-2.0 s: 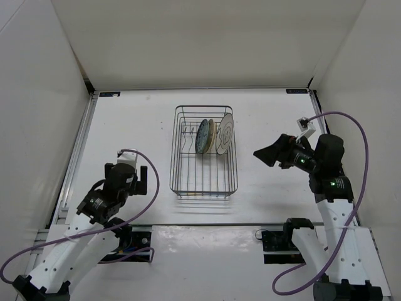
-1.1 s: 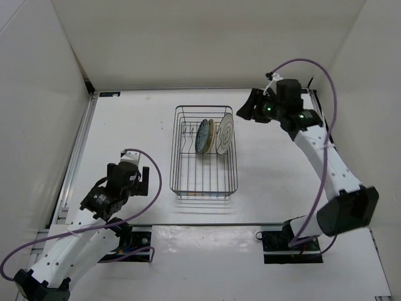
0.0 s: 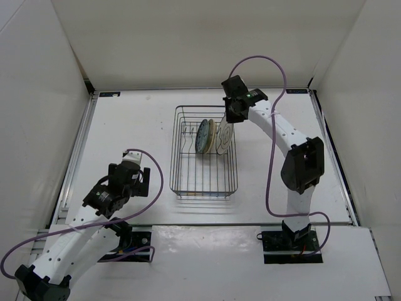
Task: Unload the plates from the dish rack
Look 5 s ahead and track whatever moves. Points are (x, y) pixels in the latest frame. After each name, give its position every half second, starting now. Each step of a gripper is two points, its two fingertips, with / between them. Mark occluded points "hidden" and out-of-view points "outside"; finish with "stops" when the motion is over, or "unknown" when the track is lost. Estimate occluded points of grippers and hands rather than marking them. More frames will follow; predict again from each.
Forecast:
white plate with dark rim: (225, 134) (226, 133) (227, 123) (243, 121) (261, 142) (264, 152) stops
robot's right gripper: (232, 121)/(234, 121) (234, 120)/(234, 120) (236, 109)/(236, 109) (273, 108)/(273, 108) (288, 147)/(288, 147) (282, 153)/(282, 153) (280, 159)/(285, 165) (288, 132)/(292, 137) (233, 112)/(238, 113) (214, 117)/(219, 117) (213, 124)/(218, 123)

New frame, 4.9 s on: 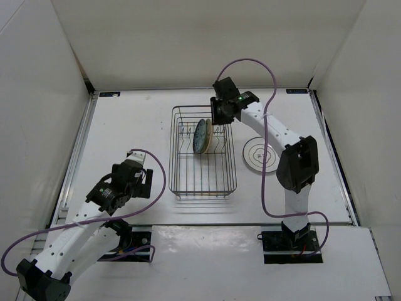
cream floral plate: (206, 136) (206, 136) (206, 136) (206, 136) (206, 136) (205, 136) (207, 131) (227, 128) (271, 139) (220, 153) (188, 163)
robot's left gripper: (124, 184)/(146, 187) (124, 184)/(146, 187) (124, 184)/(146, 187) (124, 184)/(146, 187) (124, 184)/(146, 187) (124, 184)/(146, 187) (124, 184)/(146, 187) (124, 184)/(146, 187) (125, 184)/(147, 188) (126, 181)/(148, 185) (137, 173)/(157, 180)
robot's right gripper: (213, 124)/(218, 123) (213, 123)/(218, 123) (211, 129)/(216, 128) (211, 126)/(211, 126) (209, 121)/(209, 121) (212, 132)/(214, 131) (214, 127)/(215, 127) (226, 110)/(226, 110) (290, 141)/(290, 141) (234, 157)/(234, 157) (195, 156)/(195, 156)

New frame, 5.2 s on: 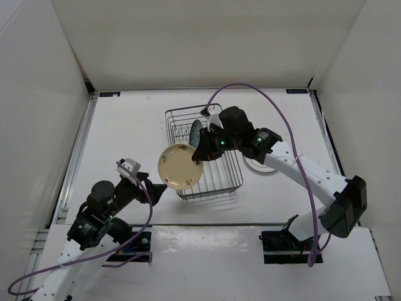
cream floral plate: (180, 167) (181, 167) (181, 161) (180, 152) (153, 141) (137, 143) (145, 160) (147, 166) stops
robot's left gripper: (149, 173)/(166, 184) (165, 173)/(176, 185) (172, 169)/(172, 169) (168, 159)/(168, 159) (139, 147)/(139, 147) (125, 160)/(125, 160) (137, 169)/(137, 169) (137, 179)/(142, 173) (129, 176)/(139, 162) (155, 146)/(173, 140) (189, 137)/(209, 142)
robot's right gripper: (193, 157)/(193, 157) (193, 157)/(193, 157) (200, 159)/(201, 159) (202, 162)/(213, 157) (234, 157)/(254, 151) (242, 167)/(263, 161) (247, 176)/(262, 173) (239, 173)/(252, 171) (237, 177)/(239, 177) (239, 179)/(239, 179) (234, 173)/(247, 175)

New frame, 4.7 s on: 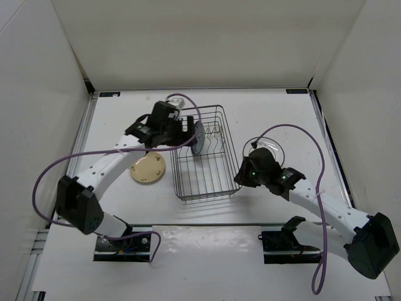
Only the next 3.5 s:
blue patterned plate: (197, 138) (197, 138) (198, 134) (200, 110) (157, 138) (143, 155) (145, 163) (147, 166)
robot's left gripper: (176, 141)/(196, 141) (193, 136)/(209, 141) (205, 136)/(205, 136) (207, 120)/(207, 120) (159, 145)/(160, 145) (152, 166)/(153, 166) (146, 163)/(164, 168) (136, 144)/(159, 149)
robot's right gripper: (235, 178)/(238, 179) (247, 166)/(262, 168) (265, 176)/(282, 177) (266, 176)/(284, 178) (264, 180)/(283, 181) (261, 182)/(281, 183) (263, 184)/(284, 184) (265, 181)/(287, 179)

